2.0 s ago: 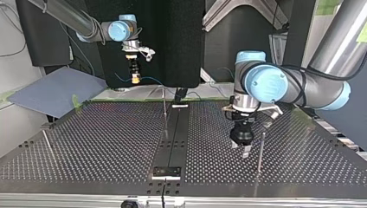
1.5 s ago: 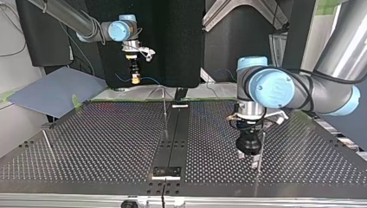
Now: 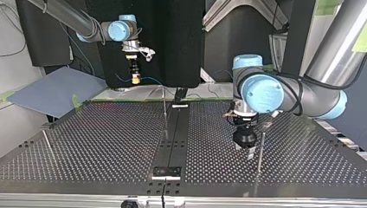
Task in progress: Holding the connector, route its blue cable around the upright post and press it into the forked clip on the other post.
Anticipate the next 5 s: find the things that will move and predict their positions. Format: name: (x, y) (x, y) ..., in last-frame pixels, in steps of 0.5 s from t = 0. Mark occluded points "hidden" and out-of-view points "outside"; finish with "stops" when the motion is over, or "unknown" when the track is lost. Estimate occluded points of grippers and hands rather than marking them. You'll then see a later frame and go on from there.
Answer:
thin blue cable: (202, 103) (206, 102) (208, 102) (208, 102) (206, 101) (206, 101) (207, 100) stops
robot's left gripper: (245, 152) (244, 141) (227, 135) (225, 128) (217, 118) (213, 111) (207, 103) (202, 96) (196, 94) (191, 91) (189, 88)

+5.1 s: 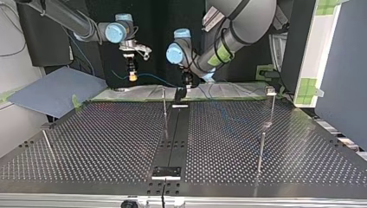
robot's left gripper: (189, 88) (187, 84) (185, 87) (186, 87) (185, 87) (183, 86) (182, 85) (178, 88) (175, 89) (174, 90) (172, 92)
robot's right gripper: (134, 76) (133, 76) (134, 79) (134, 79) (134, 79) (134, 79) (132, 80) (130, 83) (127, 84) (124, 85) (124, 86)

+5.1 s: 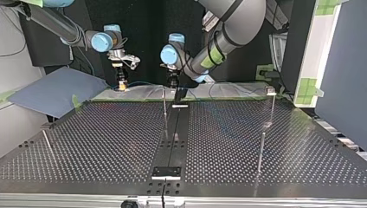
robot's left gripper: (172, 92) (172, 93) (173, 95) (176, 100) (178, 100) (175, 95) (170, 93) (171, 86) (167, 83) (166, 83) (167, 80)

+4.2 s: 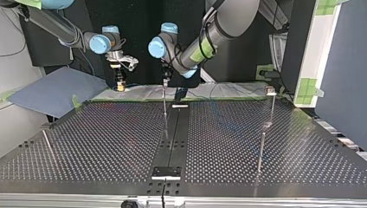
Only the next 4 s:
robot's left gripper: (167, 82) (166, 82) (167, 80) (171, 75) (180, 66) (183, 61) (187, 59) (195, 55) (200, 56)

